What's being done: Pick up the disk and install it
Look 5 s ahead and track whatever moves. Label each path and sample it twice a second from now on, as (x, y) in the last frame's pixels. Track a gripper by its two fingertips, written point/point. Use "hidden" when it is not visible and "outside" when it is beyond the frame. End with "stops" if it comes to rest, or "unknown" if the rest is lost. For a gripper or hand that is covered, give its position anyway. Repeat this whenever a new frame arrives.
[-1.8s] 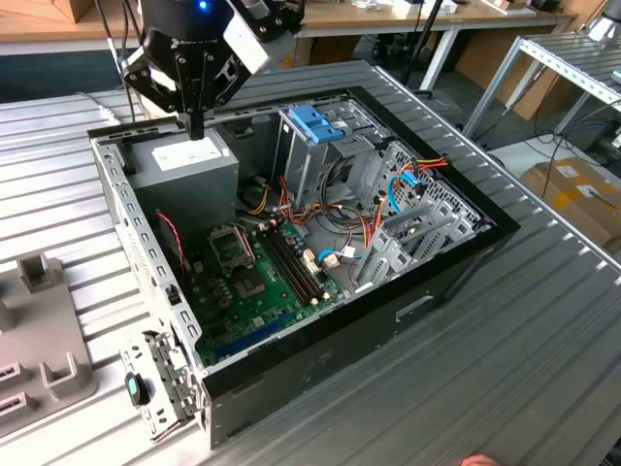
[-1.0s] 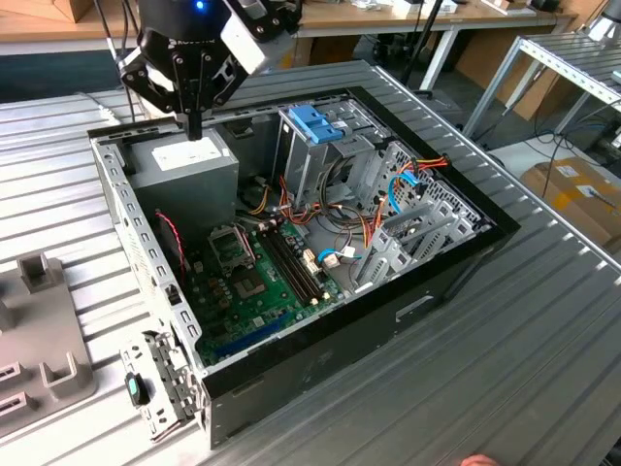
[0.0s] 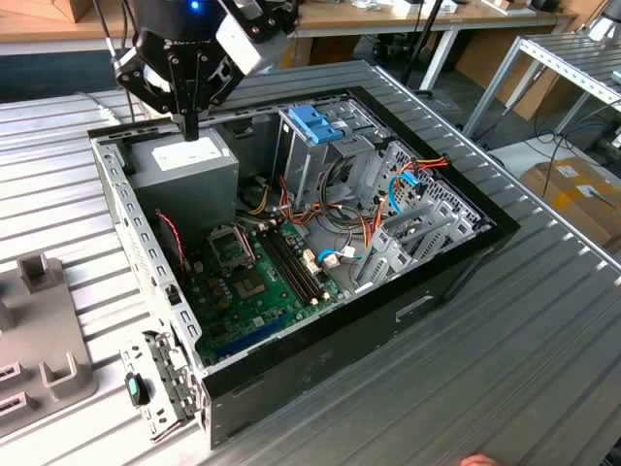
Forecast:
black two-finger gripper: (188, 141)/(195, 140) (186, 141)/(193, 140) (184, 141)/(191, 140) (182, 141)/(189, 140) (180, 142)/(187, 141) (178, 142)/(185, 141) (176, 143)/(183, 142) (173, 144)/(179, 143) (169, 145)/(176, 144) (165, 146)/(172, 145) (161, 147)/(168, 146)

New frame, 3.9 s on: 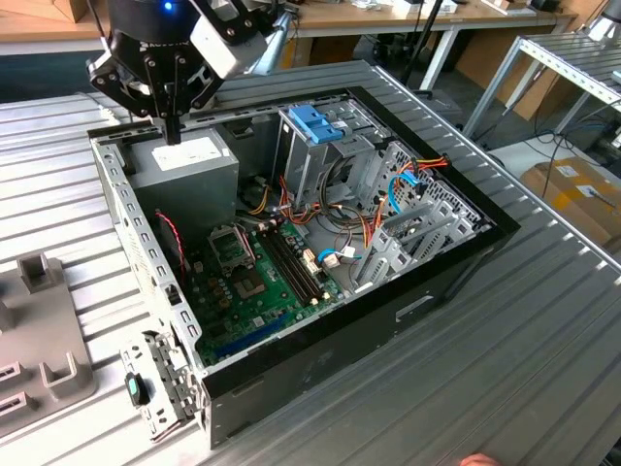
black two-finger gripper: (170, 145)/(177, 144) (166, 146)/(173, 145) (162, 146)/(169, 146) (158, 147)/(165, 146) (154, 148)/(161, 147) (149, 150)/(156, 149) (145, 152)/(152, 150) (141, 152)/(148, 151) (136, 154)/(142, 153) (129, 156)/(136, 154) (122, 158)/(129, 157)

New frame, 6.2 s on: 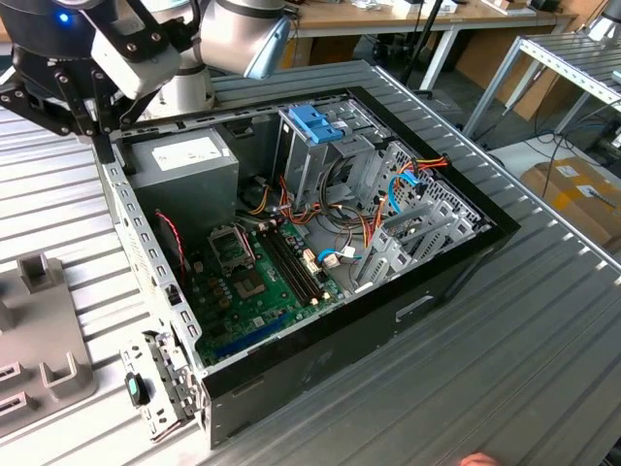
black two-finger gripper: (104, 163)/(112, 161) (93, 166)/(101, 164) (83, 168)/(91, 166) (75, 171)/(83, 169) (67, 173)/(76, 171) (60, 174)/(69, 172) (54, 176)/(63, 174) (53, 176)/(62, 175) (52, 175)/(61, 174) stops

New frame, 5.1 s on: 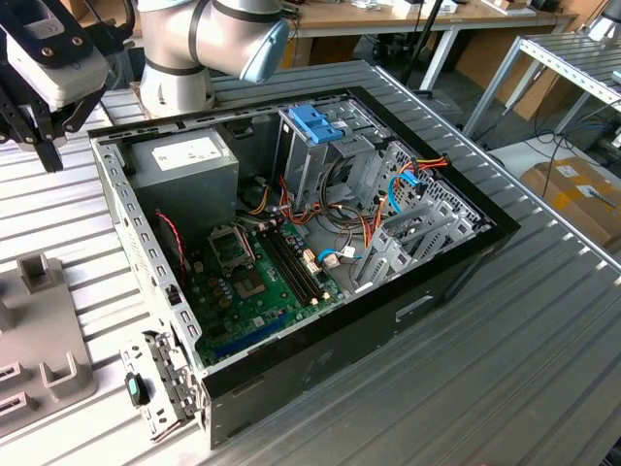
black two-finger gripper: (50, 171)/(59, 169) (50, 171)/(59, 169) (47, 171)/(55, 169) (39, 173)/(48, 171) (28, 175)/(37, 173) (18, 177)/(27, 175) (7, 179)/(17, 177) (0, 182)/(6, 180) (0, 183)/(0, 181) outside outside

